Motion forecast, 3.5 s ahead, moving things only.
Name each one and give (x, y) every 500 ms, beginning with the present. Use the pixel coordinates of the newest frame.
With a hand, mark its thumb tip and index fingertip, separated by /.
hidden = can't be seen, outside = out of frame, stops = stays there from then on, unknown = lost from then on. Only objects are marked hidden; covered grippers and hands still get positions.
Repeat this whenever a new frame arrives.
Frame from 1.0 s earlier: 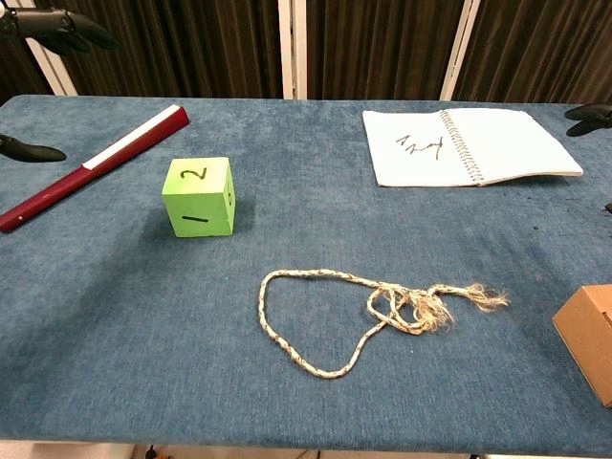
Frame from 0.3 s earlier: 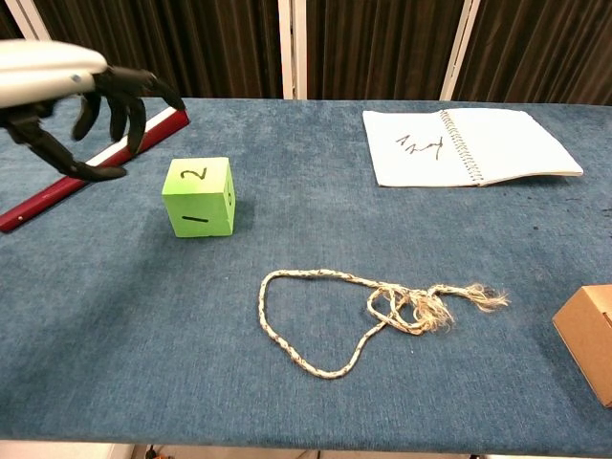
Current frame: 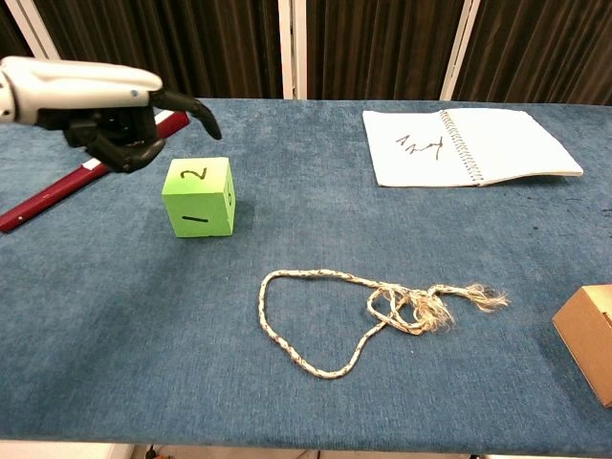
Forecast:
green numbered cube: (200, 196) (200, 196) (200, 196) (173, 197) (149, 201) (134, 209) (128, 216) (127, 217)
left robot hand: (164, 142)/(219, 137) (206, 129)/(255, 147) (203, 154)/(236, 174) (158, 150)/(188, 162) (110, 155)/(138, 162) (73, 175)/(106, 180) (58, 183)/(94, 193) outside

